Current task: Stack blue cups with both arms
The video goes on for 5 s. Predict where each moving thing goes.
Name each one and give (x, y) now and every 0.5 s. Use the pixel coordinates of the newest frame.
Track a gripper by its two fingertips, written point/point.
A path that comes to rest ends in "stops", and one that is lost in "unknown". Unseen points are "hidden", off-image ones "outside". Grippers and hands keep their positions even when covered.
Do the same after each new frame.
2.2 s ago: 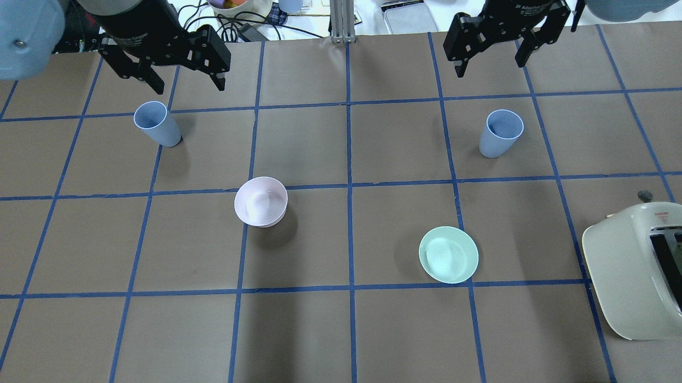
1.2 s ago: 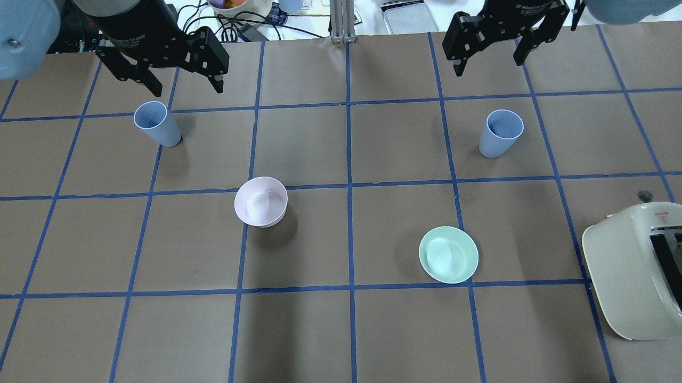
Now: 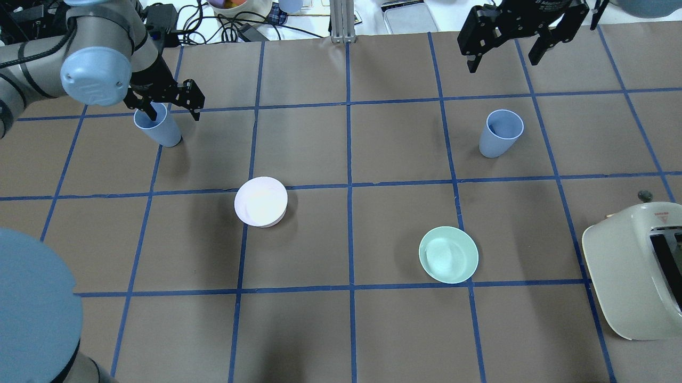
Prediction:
blue cup: (158, 123) (158, 123) (162, 123) (213, 125) (286, 128) (331, 122) (344, 120) stops
robot's left gripper: (157, 116)/(196, 116) (156, 121)/(189, 123) (168, 121)/(180, 122) (219, 109)/(221, 109) (300, 119)/(302, 119) (349, 116)/(350, 116) (348, 114)/(365, 112) (286, 87)/(328, 83) (205, 89)/(259, 89) (189, 96)/(246, 96) (191, 92)/(247, 91)
robot's right gripper: (472, 68)/(528, 61) (474, 67)/(530, 61) (474, 67)/(530, 60) (474, 67)/(530, 61) (475, 67)/(531, 60) (475, 67)/(532, 60) (476, 67)/(532, 60) (476, 66)/(533, 60) (475, 67)/(532, 60) (496, 64)/(549, 59) (519, 76)/(566, 71)

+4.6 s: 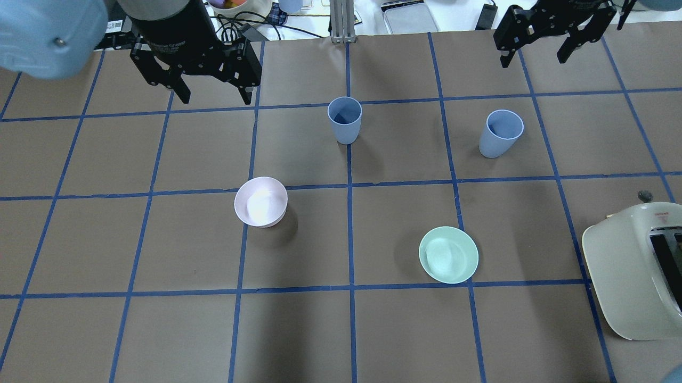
blue cup: (501, 133) (501, 133) (501, 133) (501, 133) (502, 133) (500, 114) (471, 81) (412, 63) (366, 63) (348, 76) (341, 88)
robot's right gripper: (505, 63)/(557, 59) (521, 80)/(566, 75) (516, 107)/(556, 103) (508, 127)/(542, 124) (514, 133)/(524, 132) (519, 117)/(521, 117) (491, 78)/(493, 78) (424, 57)/(426, 57) (383, 63)/(385, 63) (363, 77)/(365, 77) (358, 88)/(360, 88)

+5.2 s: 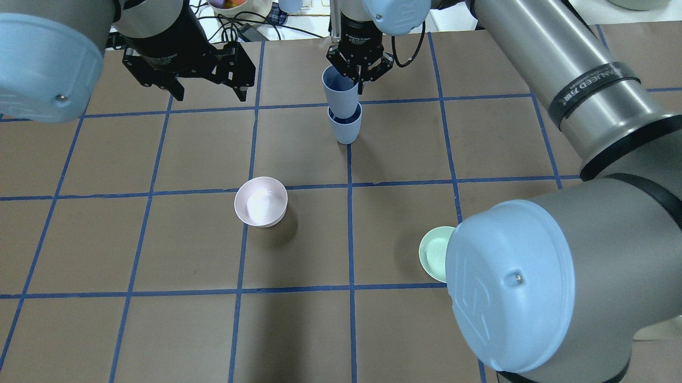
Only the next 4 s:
blue cup: (341, 91) (343, 99) (345, 107) stops
robot's left gripper: (185, 95)/(242, 95) (185, 95)/(242, 95) (185, 95)/(241, 95) (185, 95)/(241, 95) (184, 95)/(241, 95) (181, 106)/(238, 105) (178, 110)/(235, 109) (181, 118)/(237, 117) (183, 117)/(239, 116)
robot's right gripper: (358, 91)/(360, 91) (359, 98)/(360, 98) (357, 95)/(372, 97) (404, 64)/(448, 63) (462, 59)/(513, 53) (476, 75)/(531, 68) (478, 73)/(535, 66) (478, 68)/(535, 60) (478, 67)/(535, 60)

